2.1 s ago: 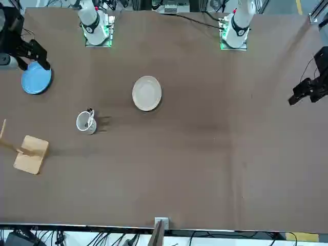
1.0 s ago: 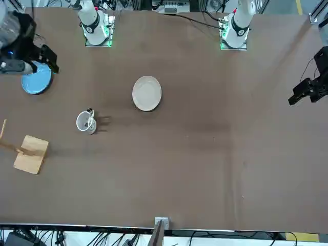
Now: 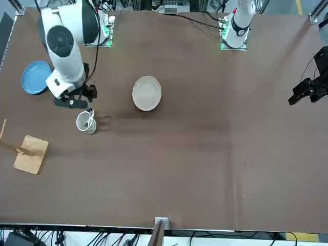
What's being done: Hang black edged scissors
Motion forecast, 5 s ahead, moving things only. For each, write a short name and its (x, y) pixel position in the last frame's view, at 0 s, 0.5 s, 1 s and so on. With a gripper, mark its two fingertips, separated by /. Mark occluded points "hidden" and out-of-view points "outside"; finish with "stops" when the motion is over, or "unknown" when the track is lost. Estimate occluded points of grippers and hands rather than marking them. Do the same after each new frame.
scissors with white handles and black blades: (90, 120) (90, 120) (90, 120) hidden hidden hidden hidden (90, 121) (89, 120) (88, 118) (75, 115)
left gripper: (75, 101)/(91, 102) (83, 113)/(96, 115) (88, 118)/(100, 122) (90, 118)/(100, 123) (89, 117)/(99, 122) (88, 116)/(97, 121) (89, 116)/(95, 120) (90, 117)/(94, 119) (90, 117)/(92, 118) (87, 113)/(90, 114) (75, 109)/(78, 109)

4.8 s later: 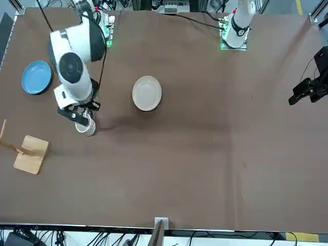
scissors with white handles and black blades: (86, 116) (64, 114) (43, 124) (24, 141) (13, 150) (6, 155) (6, 150) (4, 147) (3, 145) (1, 144) (1, 143)
left gripper: (85, 110)/(88, 111) (65, 108)/(68, 107) (44, 119)/(47, 117) (22, 135)/(25, 133) (9, 144)/(12, 142) (1, 149)/(4, 147) (1, 143)/(4, 141) (0, 139)/(2, 137) outside outside outside

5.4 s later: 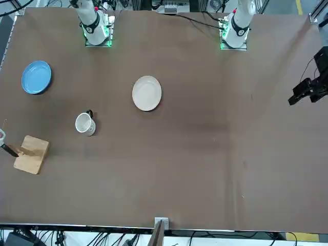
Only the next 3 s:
left gripper: outside outside outside outside outside (5, 101)/(21, 102) (20, 87)/(42, 88)

